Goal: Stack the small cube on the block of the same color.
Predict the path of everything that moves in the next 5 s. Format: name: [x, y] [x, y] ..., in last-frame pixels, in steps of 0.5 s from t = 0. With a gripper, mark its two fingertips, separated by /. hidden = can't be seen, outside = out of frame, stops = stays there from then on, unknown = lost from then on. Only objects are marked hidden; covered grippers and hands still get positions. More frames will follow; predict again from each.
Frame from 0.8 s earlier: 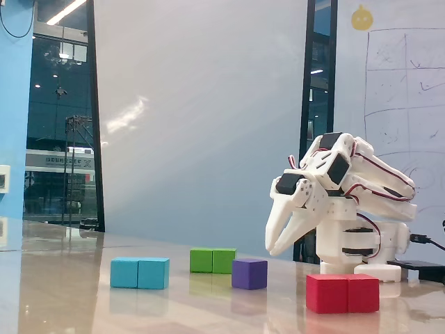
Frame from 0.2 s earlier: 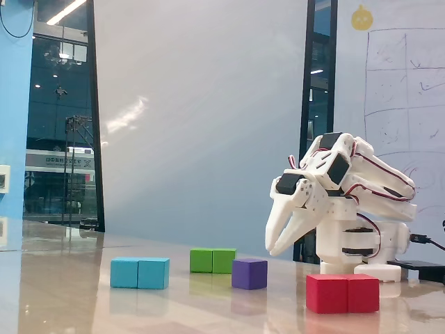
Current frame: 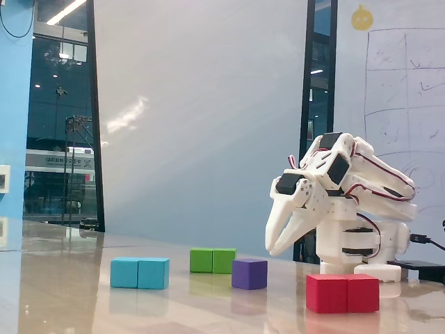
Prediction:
gripper: [271, 254]/[271, 254] [271, 253]/[271, 253] [266, 210]/[266, 210] [241, 150]/[241, 150] [203, 132]/[203, 132] [221, 157]/[221, 157] [223, 159]/[223, 159] [225, 159]/[225, 159] [257, 157]/[257, 157] [215, 159]/[215, 159] [237, 158]/[237, 158]

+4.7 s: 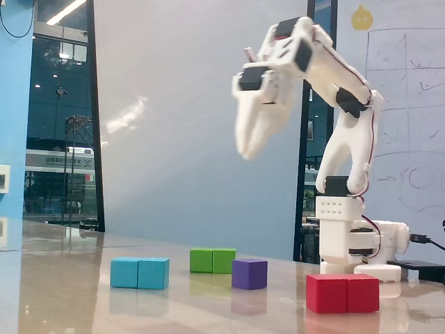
gripper: [242, 158]/[242, 158] [210, 160]/[210, 160] [233, 158]/[233, 158] [230, 152]/[230, 152] [248, 171]/[248, 171] [267, 235]/[267, 235] [269, 244]/[269, 244] [270, 253]/[270, 253] stops

